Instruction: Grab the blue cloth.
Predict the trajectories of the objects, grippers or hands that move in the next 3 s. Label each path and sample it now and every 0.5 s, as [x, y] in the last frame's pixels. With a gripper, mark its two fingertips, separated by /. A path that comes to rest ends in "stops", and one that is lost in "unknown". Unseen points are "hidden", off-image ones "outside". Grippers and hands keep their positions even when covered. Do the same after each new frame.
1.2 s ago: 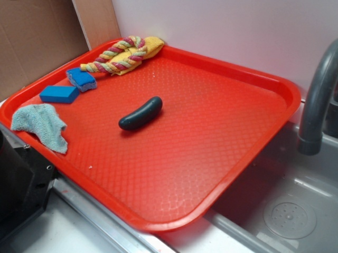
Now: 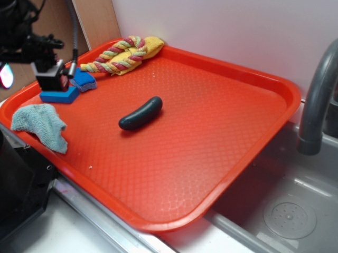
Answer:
light blue cloth: [41, 125] [46, 127] [51, 129] [51, 131] [52, 133] [49, 77] [49, 33]
robot's right gripper: [5, 86]/[51, 85] [7, 112]/[44, 107] [34, 121]/[67, 123] [43, 125]/[71, 129] [47, 122]/[61, 125] [48, 67]/[55, 69] [46, 16]/[54, 18]

